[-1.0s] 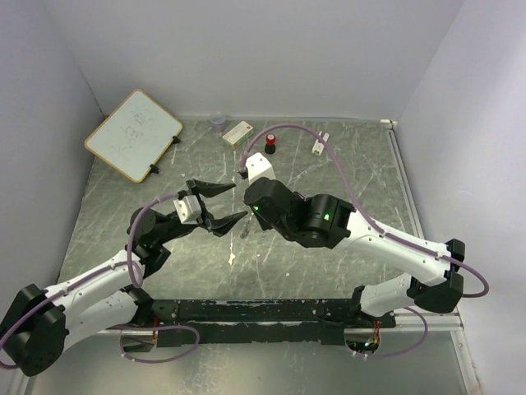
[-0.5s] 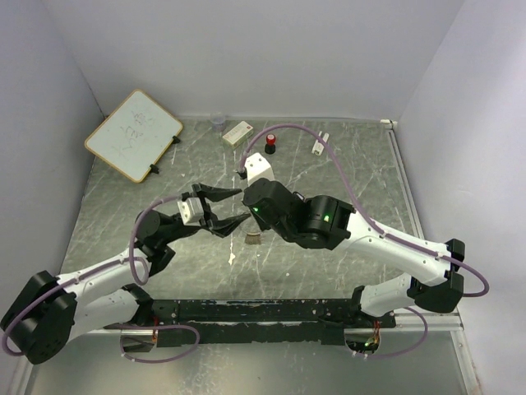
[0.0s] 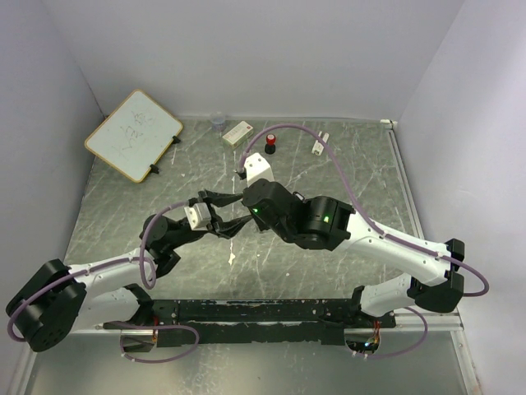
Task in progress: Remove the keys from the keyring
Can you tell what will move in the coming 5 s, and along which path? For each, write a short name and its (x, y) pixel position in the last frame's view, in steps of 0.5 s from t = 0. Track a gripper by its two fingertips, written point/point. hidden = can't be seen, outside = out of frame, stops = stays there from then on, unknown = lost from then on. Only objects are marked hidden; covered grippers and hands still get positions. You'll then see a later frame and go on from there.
metal keyring with keys: (255, 224) hidden (251, 223) (249, 219) (247, 220) (246, 220) (244, 220) (243, 220) (240, 216) (238, 211) (227, 205)
robot's left gripper: (246, 195)/(255, 214) (253, 198)/(260, 214) (253, 196)/(259, 208) (254, 199)/(257, 203) (253, 200)/(254, 202) (251, 201)/(252, 203) (249, 200)/(250, 201) (248, 198)/(248, 199) (242, 195)/(243, 196) (242, 196)/(243, 197) (228, 193)/(229, 193)
robot's right gripper: (255, 205)/(257, 205) (254, 206)/(256, 205) (254, 206)/(256, 205) (254, 206)/(255, 205) (254, 205)/(255, 204) (254, 205)/(256, 204) (253, 209)/(255, 208) (251, 212)/(252, 212) (248, 215)/(249, 214) (277, 193)/(279, 193) (298, 186)/(299, 185)

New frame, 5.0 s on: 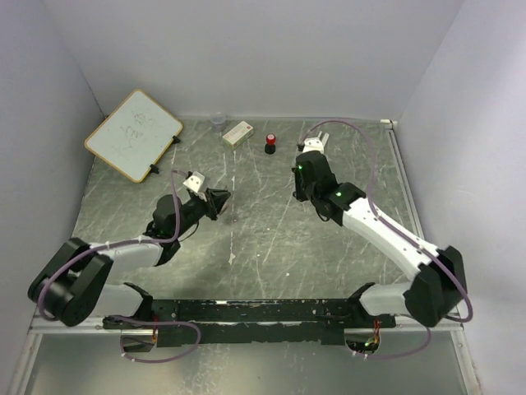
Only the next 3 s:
metal keyring with keys: (226, 205) (237, 211) stops
robot's left gripper: (229, 192)/(230, 193) (236, 197)/(237, 197) (236, 191)/(237, 191) (222, 190)/(239, 197) (211, 177)/(230, 186) (194, 175)/(216, 186) (187, 176)/(211, 187)
robot's right gripper: (300, 185)/(301, 185) (278, 188)/(279, 188) (268, 198)/(269, 198) (264, 198)/(268, 197) (265, 188)/(281, 185) (292, 173)/(322, 173) (332, 163)/(363, 173)

